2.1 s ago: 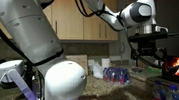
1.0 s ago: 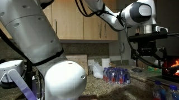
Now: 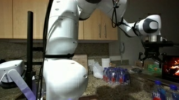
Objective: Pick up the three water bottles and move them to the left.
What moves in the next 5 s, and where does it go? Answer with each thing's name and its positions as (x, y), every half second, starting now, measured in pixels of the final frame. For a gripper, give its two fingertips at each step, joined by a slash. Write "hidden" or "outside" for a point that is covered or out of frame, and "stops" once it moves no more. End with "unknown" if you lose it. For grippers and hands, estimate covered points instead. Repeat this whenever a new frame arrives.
Fiji water bottle: (159, 95) (159, 95) (159, 95) (159, 95) (159, 95) (159, 95) (159, 95) (159, 95) (156, 94) (146, 89) (136, 84)
gripper: (160, 68)/(144, 66) (162, 68)/(146, 67) (160, 76)/(145, 74) (156, 80)/(142, 77) (157, 76)/(144, 73) (161, 80)/(147, 76) (161, 84)/(147, 79) (160, 87)/(150, 83) (160, 87)/(155, 85) (157, 86)/(152, 84) (143, 76)/(139, 75)

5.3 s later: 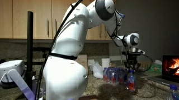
Fiji water bottle: (131, 81) (125, 82) (119, 82) stops
gripper: (133, 74)/(129, 73) (121, 74)/(117, 74) (119, 75)/(115, 75) (118, 75)/(115, 75) (121, 77)/(115, 77) (122, 78)/(113, 78) (122, 68)/(114, 69) (135, 65)/(124, 65) (169, 70)/(151, 68) (178, 81)/(159, 77) (178, 86)/(161, 81)

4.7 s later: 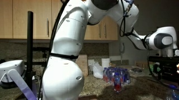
Fiji water bottle: (173, 98) (173, 98) (172, 98) (172, 98) (170, 97) (161, 90) (150, 84) (136, 81) (131, 83) (127, 82) (126, 82)
gripper: (178, 85)/(160, 80) (178, 87)/(161, 81) outside/(162, 82) (178, 90)/(165, 85) (175, 90)/(168, 87) (168, 86)/(163, 84) (151, 73)/(146, 73) (137, 72)/(133, 72) (132, 75)/(128, 75) (127, 75)/(124, 75) (126, 75)/(123, 75)

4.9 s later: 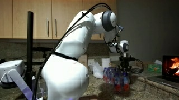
gripper: (127, 75)/(123, 75) (127, 74)/(123, 74) (127, 74)/(123, 74) (126, 75)/(123, 75) (126, 76)/(123, 76) (127, 76)/(123, 76) (128, 77)/(122, 76) (130, 76)/(120, 75) (133, 70)/(123, 70) (148, 70)/(135, 68) outside/(158, 75)

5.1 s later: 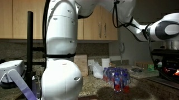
gripper: outside/(162, 76) outside/(174, 81) outside/(176, 82) outside/(178, 86) outside outside outside outside/(178, 87) outside/(178, 90) outside (174, 85)/(167, 83)

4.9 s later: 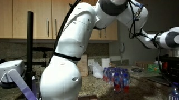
Fiji water bottle: (176, 97) (153, 84) (141, 80) (136, 80) (134, 82) (133, 83) (134, 84) (134, 84) (134, 85) stops
gripper: outside/(172, 87) (154, 73)/(149, 73) (141, 70)/(137, 70) (137, 72)/(133, 72) (135, 74)/(131, 73) (134, 76)/(131, 75) (135, 76)/(131, 75) (135, 76)/(131, 75) (137, 76)/(129, 75) (138, 74)/(128, 73) (139, 66)/(128, 65)

